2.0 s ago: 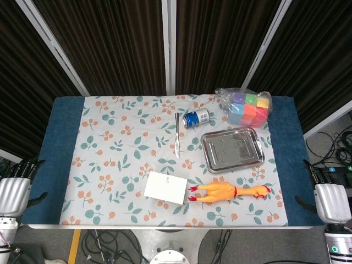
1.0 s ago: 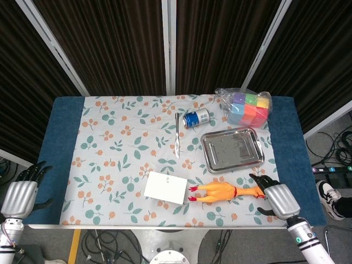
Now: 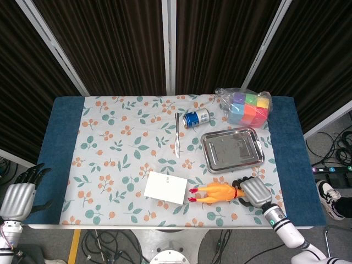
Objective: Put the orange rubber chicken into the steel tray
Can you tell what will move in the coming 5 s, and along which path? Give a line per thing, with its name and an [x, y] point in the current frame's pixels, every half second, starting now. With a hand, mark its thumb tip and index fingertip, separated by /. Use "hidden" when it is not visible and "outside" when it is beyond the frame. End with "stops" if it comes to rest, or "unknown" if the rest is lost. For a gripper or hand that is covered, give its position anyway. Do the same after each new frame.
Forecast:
orange rubber chicken: [227, 193] [232, 185] [232, 164] [188, 149] [153, 141] [140, 139] [137, 139] stops
left robot hand: [52, 200]/[51, 169] [52, 196]/[50, 164] [63, 172]/[59, 137] [97, 156]/[98, 119] [115, 155]/[117, 119] [124, 152]/[124, 117] [129, 149]/[128, 118] [128, 146]/[128, 128] [126, 145]/[127, 126] [127, 143]/[128, 120] [128, 144]/[130, 117]
right robot hand: [239, 199]/[233, 184] [245, 190]/[241, 179] [251, 172]/[246, 159] [207, 155]/[201, 140] [171, 147]/[164, 134] [157, 145]/[152, 132] [154, 145]/[150, 133] [154, 148]/[150, 136] [155, 148]/[151, 136] [156, 146]/[152, 134] [155, 146]/[152, 135]

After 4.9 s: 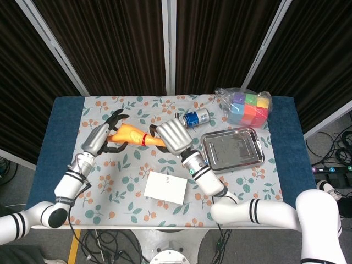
orange rubber chicken: [137, 137] [137, 140] [137, 144] [137, 144] [137, 145] [138, 140] [138, 142] [138, 146] [138, 147] [149, 143] [178, 140]
left robot hand: [128, 142]/[129, 116] [130, 151]/[133, 122] [130, 153]/[134, 133] [129, 151]/[132, 135] [129, 152]/[131, 135] [131, 154]/[133, 126] [130, 151]/[132, 130] [129, 151]/[132, 134] [129, 152]/[131, 135] [126, 154]/[127, 126] [117, 155]/[116, 120]
right robot hand: [155, 145]/[152, 134] [155, 147]/[152, 136] [156, 149]/[152, 138] [155, 151]/[152, 140] [156, 150]/[153, 140] [158, 147]/[155, 137] [158, 149]/[156, 138] [157, 153]/[154, 143] [159, 155]/[155, 144] [171, 150]/[168, 139] [199, 148]/[198, 138]

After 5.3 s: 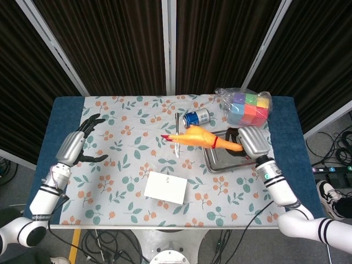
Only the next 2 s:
orange rubber chicken: [206, 140] [232, 145] [231, 150] [231, 151] [231, 153]
left robot hand: [108, 156]/[105, 120] [105, 158]/[102, 123] [104, 158]/[101, 123] [100, 156]/[96, 121] [72, 157]/[66, 122]
right robot hand: [226, 149]/[227, 140] [247, 155]/[252, 146] [240, 160]/[249, 145] [248, 159]/[249, 126] [265, 167]/[264, 142]

